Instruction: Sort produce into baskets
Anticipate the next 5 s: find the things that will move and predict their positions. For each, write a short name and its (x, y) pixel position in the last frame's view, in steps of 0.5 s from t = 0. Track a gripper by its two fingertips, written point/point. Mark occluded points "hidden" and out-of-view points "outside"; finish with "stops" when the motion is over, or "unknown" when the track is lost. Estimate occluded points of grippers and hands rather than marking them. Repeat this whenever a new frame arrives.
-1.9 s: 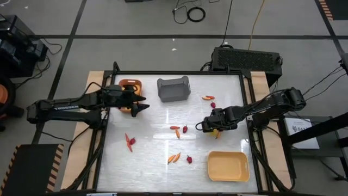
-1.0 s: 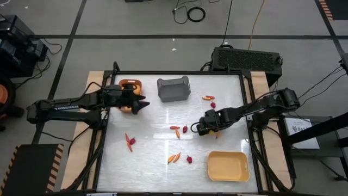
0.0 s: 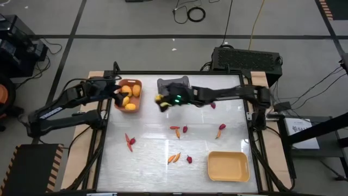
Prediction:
yellow lemon: (159, 99) (136, 90) (135, 94) (133, 100) stops
robot's left gripper: (122, 87)/(129, 93) (116, 87)/(123, 94) (116, 89)/(124, 96) (117, 92)/(124, 98) (125, 93)/(130, 100) (149, 102)/(152, 111) (170, 117)/(173, 128) (174, 121)/(175, 132) (174, 120)/(174, 131) (173, 122)/(173, 131) (173, 123)/(172, 131)
robot's right gripper: (155, 101)/(159, 98) (129, 92)/(134, 89) (128, 93)/(134, 88) (133, 95)/(138, 90) (169, 98)/(176, 91) (190, 109)/(195, 98) (208, 125)/(212, 115) (207, 133)/(210, 124) (203, 135)/(207, 127) stops

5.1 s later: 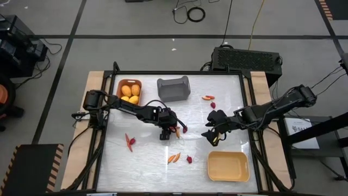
red chili pepper: (175, 128) (175, 128) (175, 128) (176, 118) (174, 93) (171, 92) (169, 94) stops
robot's left gripper: (172, 124)/(172, 131) (171, 125)/(171, 131) (170, 127)/(170, 129) (173, 119)/(173, 120) (174, 91)/(175, 93) (168, 87)/(169, 90) (161, 98)/(163, 102) (142, 126)/(142, 131) (126, 136)/(124, 141) stops
robot's right gripper: (202, 135)/(205, 126) (202, 135)/(205, 126) (201, 135)/(205, 126) (202, 135)/(205, 126) (200, 132)/(205, 125) (199, 132)/(204, 125) (198, 129)/(203, 121) (194, 122)/(199, 114) (191, 120)/(196, 113) stops

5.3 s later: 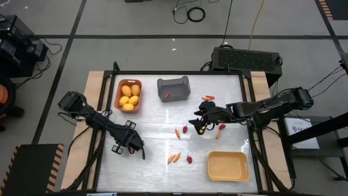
robot's left gripper: (128, 135)/(125, 140) (129, 137)/(129, 137) (145, 121)/(145, 122) (168, 93)/(168, 94) (168, 87)/(169, 88) (165, 83)/(168, 87) (157, 91)/(158, 96) (156, 99)/(158, 105) (156, 96)/(158, 102) stops
robot's right gripper: (189, 121)/(194, 114) (189, 121)/(194, 114) (189, 124)/(194, 117) (189, 123)/(194, 117) (189, 123)/(194, 116) (189, 123)/(194, 116) (204, 103)/(210, 96) (205, 98)/(212, 93) (205, 96)/(211, 93) (204, 98)/(209, 95) (204, 99)/(208, 97)

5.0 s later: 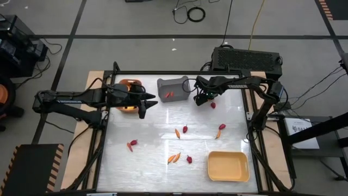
dark red round pepper: (189, 160) (189, 160) (189, 160) (189, 160) (189, 160) (189, 160) (189, 160) hidden hidden (199, 155) (199, 155)
robot's left gripper: (156, 96)/(158, 102) (156, 98)/(158, 104) (155, 102)/(157, 108) (152, 104)/(154, 110) (152, 107)/(154, 112) (152, 109)/(153, 115) (152, 109)/(153, 116) (152, 111)/(152, 118) stops
robot's right gripper: (204, 99)/(208, 97) (206, 100)/(207, 100) (198, 93)/(198, 93) (182, 88)/(182, 88) (180, 89)/(182, 88) (175, 110)/(177, 108) (178, 153)/(177, 148) (175, 163)/(173, 157) (175, 160)/(174, 155) (180, 158)/(178, 154) (177, 154)/(176, 153)

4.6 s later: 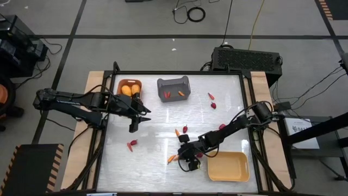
orange chili pepper: (177, 157) hidden hidden hidden (185, 91) stops
robot's left gripper: (151, 112)/(151, 119) (151, 112)/(151, 119) (149, 113)/(150, 119) (147, 111)/(148, 118) (153, 104)/(155, 110) (152, 96)/(155, 102) (160, 94)/(163, 99) (167, 101)/(169, 106) (167, 101)/(170, 106) (167, 101)/(170, 106) (168, 105)/(170, 110)
robot's right gripper: (180, 158)/(178, 154) (176, 150)/(176, 149) (169, 106)/(169, 105) (178, 87)/(179, 85) (186, 90)/(189, 87) (209, 105)/(212, 103) (220, 125)/(224, 125) (219, 131)/(224, 130) (217, 135)/(221, 135) (216, 134)/(217, 134) (200, 117)/(200, 117)

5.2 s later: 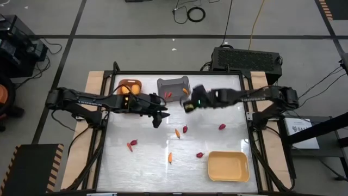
red chili pepper: (129, 147) (129, 147) (129, 147) (129, 147) hidden hidden hidden hidden (144, 113) (154, 100) (164, 87)
robot's left gripper: (168, 109)/(170, 114) (167, 119)/(169, 124) (165, 121)/(167, 126) (144, 132)/(147, 137) (125, 146)/(130, 149) (127, 149)/(133, 149) (127, 149)/(130, 149) (125, 147)/(126, 147) (138, 123)/(138, 123) (156, 93)/(156, 93) (166, 87)/(167, 87)
robot's right gripper: (190, 101)/(190, 101) (187, 79)/(188, 79) (181, 83)/(184, 82) (176, 98)/(178, 97) (174, 114)/(175, 111) (174, 114)/(175, 111) (173, 112)/(174, 110) (181, 105)/(183, 103) stops

